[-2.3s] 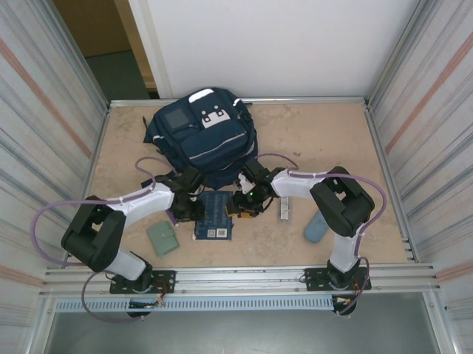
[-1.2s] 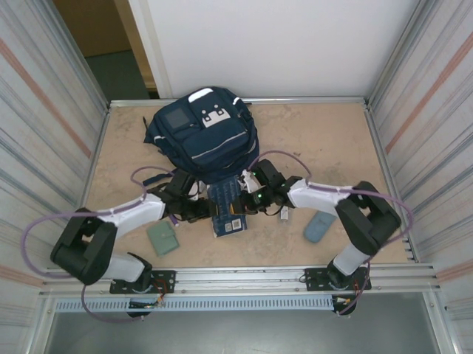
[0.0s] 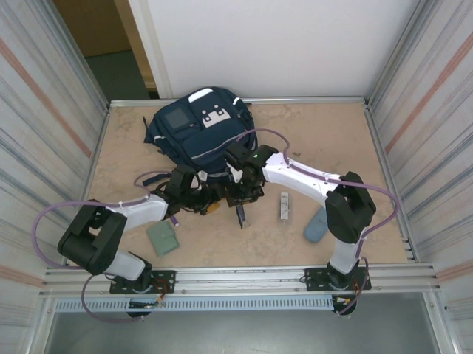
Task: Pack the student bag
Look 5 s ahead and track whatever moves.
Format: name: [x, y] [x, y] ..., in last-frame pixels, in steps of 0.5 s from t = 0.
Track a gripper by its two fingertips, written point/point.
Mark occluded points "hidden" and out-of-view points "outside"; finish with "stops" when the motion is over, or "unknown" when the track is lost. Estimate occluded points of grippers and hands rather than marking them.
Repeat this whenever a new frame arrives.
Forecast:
dark blue book with yellow label: [237, 199] [231, 201] [227, 201] [223, 202] [219, 204] [216, 203] [210, 170] [210, 144] [216, 143] [226, 149] [268, 144]
robot's left gripper: [219, 203]/[229, 195] [210, 199]/[221, 188] [204, 200]/[218, 187] [206, 198]/[218, 187] [208, 197]/[216, 190] [205, 198]/[207, 196] [200, 161]/[201, 160] [191, 135]/[192, 133] [209, 148]/[209, 146] [214, 158]/[214, 146] [208, 151]/[220, 142]
robot's right gripper: [235, 199]/[243, 197] [223, 204]/[234, 202] [215, 204]/[228, 203] [210, 205]/[223, 203] [208, 209]/[220, 206] [210, 214]/[222, 207] [233, 181]/[248, 172] [241, 148]/[258, 161] [236, 140]/[246, 154] [243, 138]/[244, 140] [286, 136]/[287, 138]

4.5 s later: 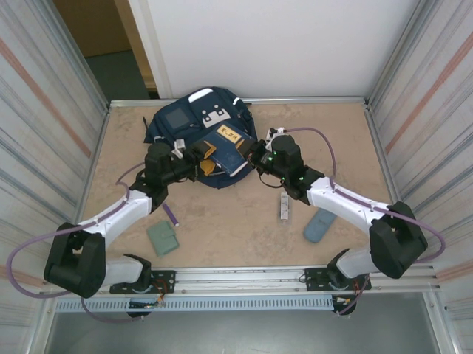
navy blue backpack: [205, 137] [205, 137] [205, 137] [205, 136] [209, 138] [225, 147] [229, 150] stops
dark blue book with yellow label: [226, 149] [268, 144] [300, 151] [296, 154] [287, 163] [266, 166] [250, 153] hidden hidden hidden hidden
robot's left gripper: [215, 158]/[214, 146] [208, 151]/[220, 142] [220, 146]/[237, 156] [227, 150]/[227, 150] [229, 138]/[229, 138] [238, 120]/[238, 120] [240, 120]/[240, 120] [245, 123]/[246, 123] [244, 121]/[244, 121] [232, 117]/[232, 117] [234, 124]/[234, 124]
robot's right gripper: [243, 138]/[244, 140] [287, 137]/[289, 138] [319, 145]/[321, 147] [315, 148]/[317, 150] [307, 161]/[308, 162] [280, 159]/[282, 160] [256, 138]/[257, 139] [239, 132]/[241, 134] [230, 122]/[235, 129] [239, 128]/[247, 136] [260, 130]/[271, 138]

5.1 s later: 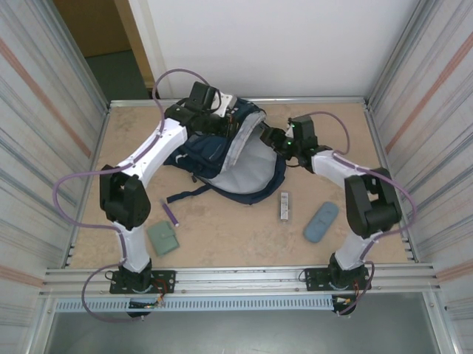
navy blue backpack: [228, 151] [229, 151] [229, 151] [229, 151] [228, 152] [220, 144] [227, 149] [229, 152] stops
robot's left gripper: [236, 127]/[236, 127] [220, 155]/[232, 157] [187, 163]/[198, 157] [179, 178]/[190, 171] [190, 166]/[190, 166] [195, 168]/[195, 168] [202, 179]/[202, 179] [205, 180]/[205, 180] [202, 176]/[202, 176] [205, 178]/[205, 178] [204, 183]/[204, 182]
robot's right gripper: [267, 132]/[278, 139] [282, 143]/[299, 144] [244, 180]/[260, 174] [242, 184]/[259, 178] [240, 184]/[258, 179] [253, 167]/[269, 166] [222, 186]/[236, 172] [209, 198]/[222, 183] [209, 182]/[218, 175] [210, 180]/[214, 177] [213, 183]/[214, 182]

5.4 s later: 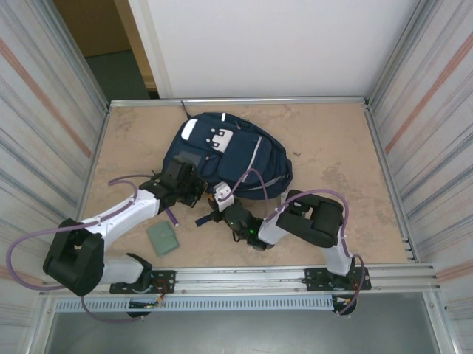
navy blue backpack: [228, 156] [228, 158] [223, 156] [213, 154] [213, 149] [212, 145] [207, 145] [212, 147] [224, 146] [235, 146] [242, 146]
robot's left gripper: [204, 185]/[204, 185] [199, 186]/[201, 182] [193, 185]/[194, 184] [179, 179]/[180, 179] [173, 158]/[176, 154] [164, 174]/[175, 161] [182, 184]/[182, 184] [190, 169]/[190, 169] [184, 159]/[191, 151] [190, 185]/[199, 175] [194, 179]/[195, 179]
robot's right gripper: [218, 187]/[218, 187] [219, 192]/[220, 191] [220, 187]/[220, 187] [249, 190]/[250, 190] [241, 189]/[241, 188] [200, 185]/[201, 185] [199, 190]/[200, 189] [255, 182]/[256, 181] [228, 181]/[229, 181] [199, 182]/[199, 182] [223, 190]/[224, 190]

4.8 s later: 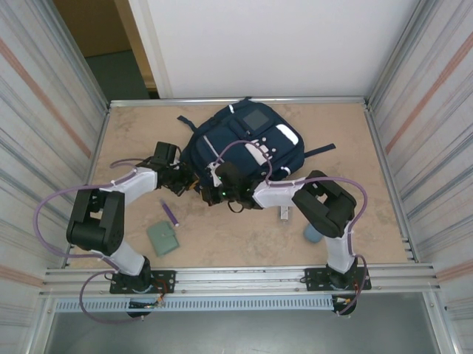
robot's left gripper: [196, 180]/[196, 180] [191, 173]/[191, 173] [188, 182]/[194, 176] [204, 159]/[213, 152] [206, 162]/[213, 156] [209, 150]/[209, 150] [212, 145]/[213, 145] [214, 144]/[214, 143] [214, 147]/[214, 147] [216, 150]/[216, 150] [220, 155]/[220, 155]
robot's right gripper: [205, 187]/[205, 186] [265, 188]/[265, 188] [272, 183]/[280, 181] [285, 153]/[312, 151] [285, 159]/[309, 159] [266, 162]/[281, 158] [269, 169]/[274, 167] [268, 175]/[268, 175] [264, 170]/[264, 170] [243, 181]/[244, 181] [219, 186]/[223, 185]

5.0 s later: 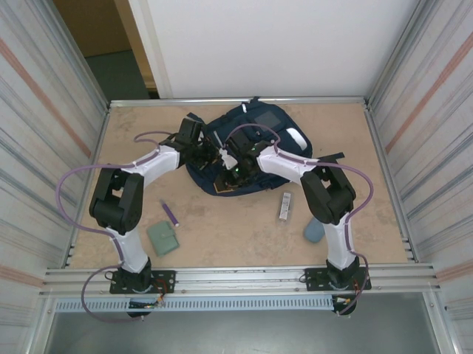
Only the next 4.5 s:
robot's left gripper: [220, 155]/[220, 155] [216, 170]/[221, 165] [213, 187]/[219, 183] [203, 181]/[211, 177] [202, 170]/[210, 167] [229, 178]/[237, 182] [230, 179]/[241, 181] [234, 184]/[238, 184] [233, 187]/[233, 187] [221, 183]/[221, 183]
robot's right gripper: [219, 186]/[223, 185] [230, 175]/[240, 171] [228, 174]/[239, 164] [229, 171]/[237, 163] [233, 167]/[234, 166] [242, 159]/[243, 158] [239, 158]/[240, 157] [240, 159]/[241, 158] [243, 164]/[244, 163] [244, 165]/[245, 164]

